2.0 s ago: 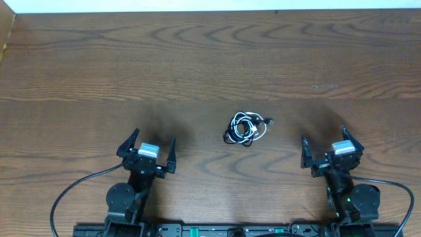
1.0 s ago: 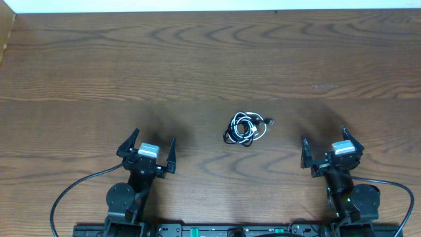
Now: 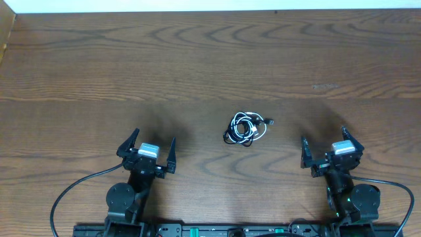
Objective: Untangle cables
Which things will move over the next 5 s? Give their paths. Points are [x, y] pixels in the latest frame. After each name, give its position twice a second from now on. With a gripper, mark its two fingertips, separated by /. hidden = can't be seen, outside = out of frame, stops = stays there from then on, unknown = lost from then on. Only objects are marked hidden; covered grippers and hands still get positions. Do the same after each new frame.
robot's left gripper: [140, 130]/[174, 139] [140, 130]/[174, 139] [140, 130]/[174, 139] [140, 130]/[174, 139] [140, 131]/[174, 138] [144, 140]/[175, 145] [143, 138]/[174, 142] [150, 142]/[181, 146] [149, 134]/[180, 138] [149, 134]/[180, 137] [149, 122]/[181, 123]
robot's right gripper: [302, 137]/[339, 129] [302, 137]/[339, 129] [302, 137]/[339, 129] [302, 137]/[339, 129] [302, 137]/[339, 129] [302, 137]/[339, 129] [299, 138]/[332, 134] [299, 139]/[332, 136] [301, 129]/[335, 128] [301, 121]/[335, 120] [301, 119]/[335, 119]

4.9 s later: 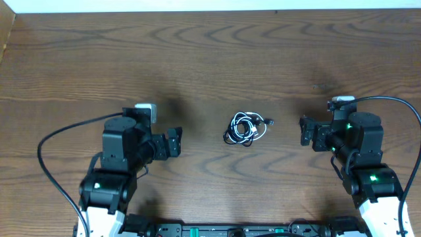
white cable: [247, 127] [247, 127] [247, 127] [248, 129] [251, 138] [252, 142] [253, 144] [251, 143] [250, 142] stops
black cable: [243, 130] [243, 130] [243, 130] [244, 131] [248, 138] [248, 141] [249, 144] [248, 142] [247, 140] stops
robot's left gripper: [149, 127]/[180, 129] [173, 98]/[204, 102] [200, 112]/[227, 116] [225, 124]/[241, 128] [237, 131]/[238, 131] [239, 129]/[240, 129] [244, 137]/[245, 137] [243, 136]/[245, 136] [224, 117]/[225, 118] [242, 131]/[243, 132] [255, 133]/[255, 134]
robot's right gripper: [301, 119]/[335, 119] [301, 119]/[334, 119] [301, 120]/[334, 121] [301, 122]/[333, 122] [298, 122]/[330, 123] [277, 123]/[302, 120] [259, 137]/[271, 134] [265, 141]/[265, 141] [279, 142]/[279, 142] [254, 125]/[264, 122] [249, 132]/[254, 130]

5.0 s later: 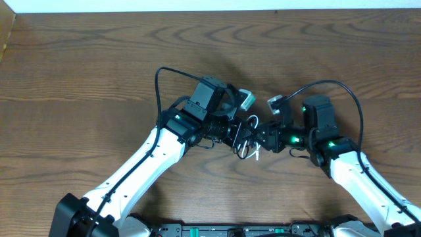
white cable: [249, 138] [262, 138] [262, 137] [248, 145] [240, 148] [239, 148] [241, 149] [242, 138] [230, 138] [240, 138] [251, 139]
black cable: [245, 140] [261, 136] [260, 130] [242, 140] [239, 142] [242, 141] [242, 143] [247, 133] [234, 132] [245, 137] [257, 142]
robot's left gripper: [255, 133]/[255, 134] [255, 138]/[255, 139] [225, 132]/[231, 134] [227, 124]/[241, 129] [230, 123]/[244, 128] [232, 129]/[244, 132] [240, 133]/[241, 133] [242, 119]/[243, 120] [230, 121]/[231, 121] [240, 122]/[241, 122] [247, 127]/[248, 127]
robot's right gripper: [249, 132]/[254, 130] [265, 134]/[265, 134] [276, 134]/[276, 134] [255, 132]/[255, 132] [261, 139]/[266, 139] [269, 141]/[274, 141] [269, 140]/[276, 140] [265, 130]/[274, 131] [253, 130]/[259, 130] [252, 131]/[258, 131] [282, 145]/[282, 145]

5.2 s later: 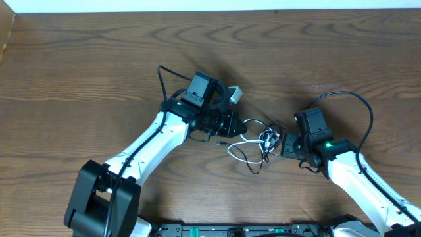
white cable: [255, 140] [245, 147] [242, 139] [238, 131] [236, 124] [236, 126] [234, 130] [232, 130] [238, 134] [247, 136] [259, 137]
black cable: [262, 144] [259, 148] [254, 141] [249, 135] [244, 129] [244, 130] [245, 131] [244, 131] [243, 143] [248, 143] [262, 144]
robot's left gripper: [245, 130]/[245, 130] [209, 127]/[210, 127] [183, 109]/[184, 109] [191, 114]/[208, 113] [218, 116]/[234, 120] [231, 125]/[246, 128] [238, 129]/[240, 129] [240, 124]/[241, 124] [246, 134]/[247, 134] [256, 133]/[257, 134] [258, 132]/[258, 132]
robot's right gripper: [290, 146]/[290, 146] [306, 153]/[306, 153] [306, 148]/[306, 148] [272, 132]/[272, 132] [269, 134]/[269, 134] [269, 134]/[269, 134] [271, 138]/[271, 138] [265, 131]/[284, 133] [251, 130]/[264, 127] [252, 135]/[264, 132] [277, 143]/[277, 143]

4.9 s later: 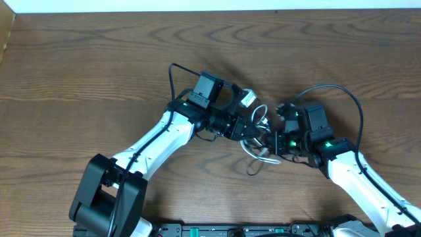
white cable: [260, 138] [253, 134] [249, 139] [250, 140] [251, 140] [253, 141] [249, 140] [232, 135] [229, 139] [230, 144] [251, 145]
black cable: [262, 145] [262, 140] [255, 140] [254, 140] [254, 140] [254, 142] [253, 143] [243, 142] [236, 140] [232, 137] [249, 135]
robot's left gripper: [259, 133]/[260, 134] [237, 128]/[238, 128] [234, 128]/[238, 129] [235, 116]/[244, 120] [248, 128]/[256, 133] [245, 130]/[250, 133] [243, 128]/[244, 128] [216, 114]/[217, 114] [207, 116]/[208, 116] [227, 120]/[228, 120] [253, 122]/[254, 123]
robot's right gripper: [270, 140]/[270, 140] [275, 137]/[275, 137] [256, 139]/[256, 139] [255, 139]/[255, 139] [255, 139]/[255, 139] [255, 139]/[255, 139] [256, 143]/[256, 143] [251, 150]/[251, 150] [293, 149]/[293, 149] [251, 133]/[259, 129] [248, 137]/[257, 131]

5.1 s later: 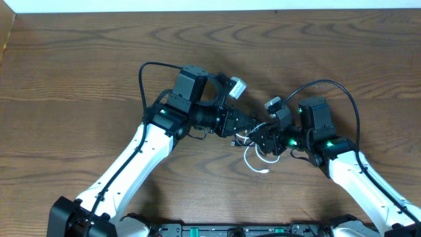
white cable: [257, 145] [249, 142] [245, 145] [242, 148] [238, 151] [237, 150] [245, 141] [244, 137] [237, 138] stops
black cable: [253, 135] [248, 134] [244, 136] [240, 138] [236, 140] [239, 140] [251, 137] [252, 133] [244, 131] [244, 134] [244, 137]
robot's left gripper: [254, 123]/[255, 124] [243, 115]/[244, 115] [239, 114]/[240, 115] [243, 113]/[243, 113] [250, 117]/[251, 118] [259, 123]/[259, 123] [221, 114]/[222, 115] [212, 114]/[227, 118] [222, 125]/[236, 129] [236, 135]/[248, 139] [251, 145]/[261, 149]
robot's right gripper: [250, 135]/[259, 130] [294, 142]/[296, 142] [253, 136]/[265, 131] [250, 139]/[260, 133] [240, 142]/[248, 135] [241, 131]/[244, 128] [269, 142]/[269, 142] [268, 131]/[268, 131] [250, 125]/[250, 125] [253, 121]/[253, 121] [254, 119]/[254, 119]

